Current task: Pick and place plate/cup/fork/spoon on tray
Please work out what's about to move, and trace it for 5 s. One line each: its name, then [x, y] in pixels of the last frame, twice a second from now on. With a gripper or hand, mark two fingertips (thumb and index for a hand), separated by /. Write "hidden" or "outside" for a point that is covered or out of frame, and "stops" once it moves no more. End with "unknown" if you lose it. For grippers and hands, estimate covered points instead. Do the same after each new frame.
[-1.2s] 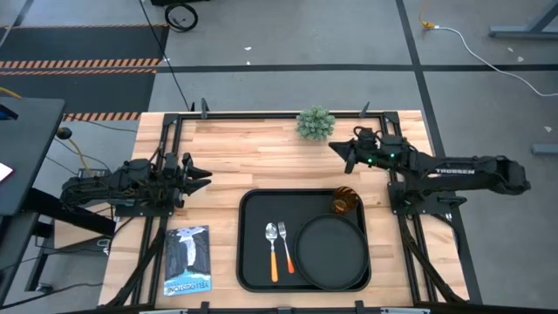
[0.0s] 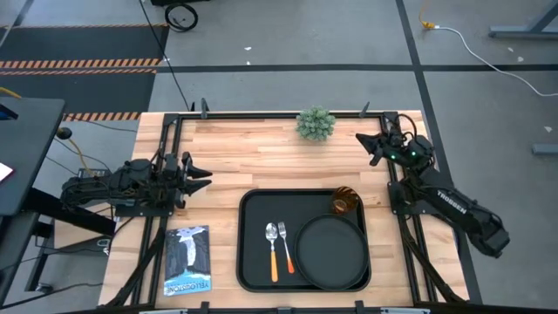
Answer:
robot's left gripper: [212, 175]/[211, 181] [212, 174]/[211, 180] [212, 173]/[211, 179] [212, 173]/[211, 179] [212, 173]/[211, 179] [212, 173]/[211, 179] [212, 174]/[211, 180] [212, 174]/[211, 180] [216, 186]/[214, 193] stops
robot's right gripper: [356, 135]/[356, 135] [366, 131]/[366, 131] [375, 126]/[375, 126] [375, 123]/[375, 123] [357, 135]/[357, 135] [348, 157]/[348, 157] [351, 170]/[351, 170] [357, 173]/[357, 173] [353, 174]/[353, 174] [354, 166]/[354, 166] [354, 167]/[354, 166]

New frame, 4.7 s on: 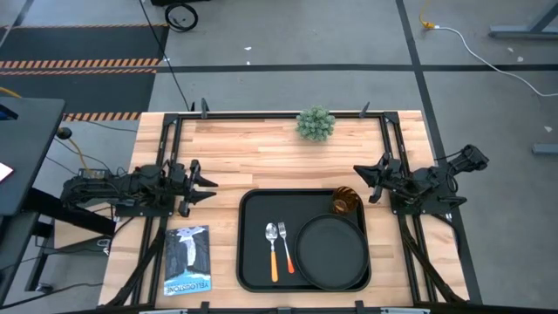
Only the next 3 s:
human hand: outside outside outside [8, 302]/[5, 293] [10, 288]/[8, 280] outside [4, 277]/[2, 270]

